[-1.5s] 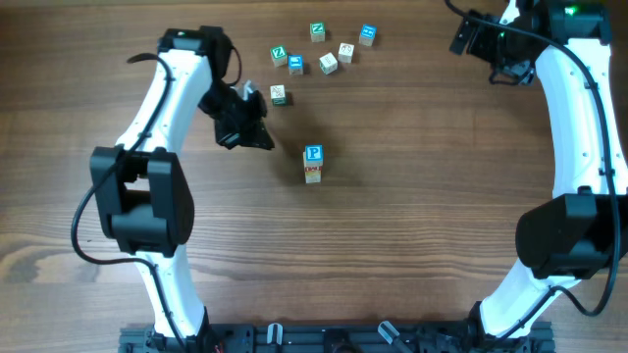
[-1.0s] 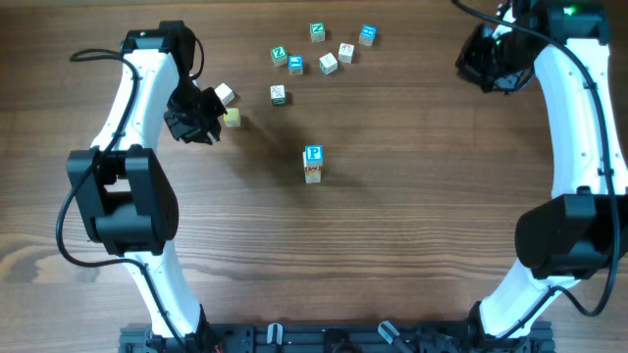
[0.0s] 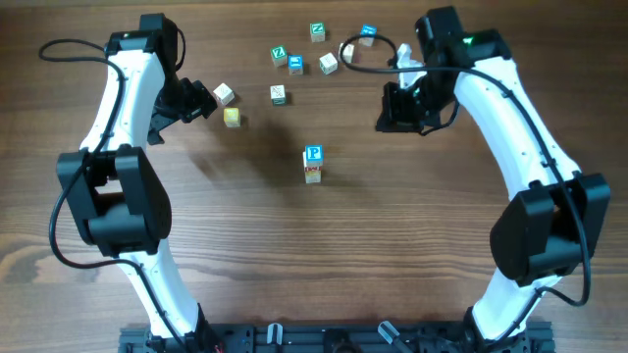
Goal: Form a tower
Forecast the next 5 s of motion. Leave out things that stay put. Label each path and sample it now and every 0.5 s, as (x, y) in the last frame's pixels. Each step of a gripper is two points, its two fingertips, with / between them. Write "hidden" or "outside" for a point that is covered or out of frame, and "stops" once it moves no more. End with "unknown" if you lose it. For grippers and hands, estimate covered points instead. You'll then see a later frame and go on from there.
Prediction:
robot's right gripper: (378, 127)/(382, 128) (339, 147)/(339, 147) (324, 154)/(325, 154) (324, 153)/(324, 153) (331, 164)/(331, 164) (326, 164)/(326, 164) (325, 163)/(325, 164) (327, 161)/(327, 161) (323, 148)/(323, 148) (337, 144)/(343, 145) (303, 156)/(335, 145)

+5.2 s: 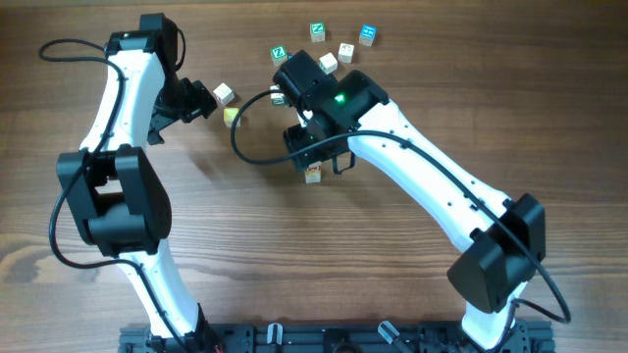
robot's right gripper: (299, 156)/(329, 143) (300, 156)/(318, 149) (305, 153)/(320, 149) (303, 153)/(319, 151) (300, 155)/(319, 152) (301, 155)/(318, 152) (301, 154)/(318, 151) (300, 153)/(323, 149) (314, 112)/(363, 112) (334, 78)/(381, 84) (334, 77)/(381, 83)

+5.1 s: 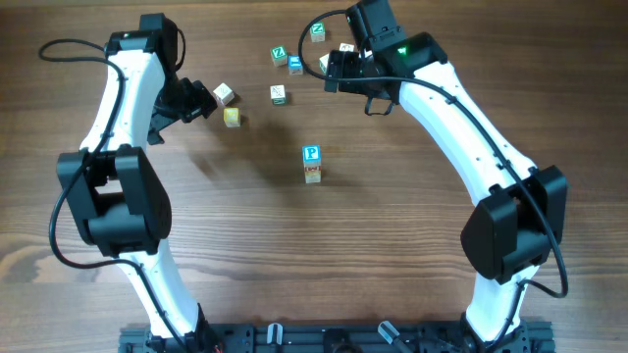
robot's left gripper: (164, 141)/(205, 118) (136, 104)/(187, 73) (99, 51)/(158, 22) (128, 91)/(181, 83) (159, 158)/(206, 154) (165, 181)/(210, 175) (164, 191)/(209, 183) stops
robot's right gripper: (334, 77)/(381, 83) (334, 76)/(381, 83) (333, 76)/(381, 82) (333, 76)/(381, 82) (333, 76)/(381, 82) (333, 76)/(381, 82) (333, 76)/(381, 82) (333, 76)/(381, 82) (350, 77)/(400, 71) (415, 133)/(464, 125) (409, 195)/(453, 183)

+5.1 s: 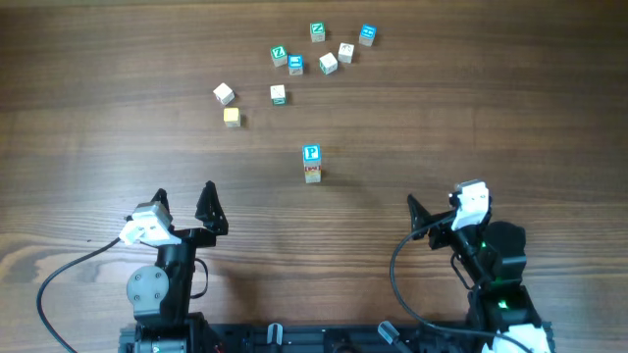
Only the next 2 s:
robot's right gripper: (411, 198)/(455, 185) (428, 190)/(480, 174) stops

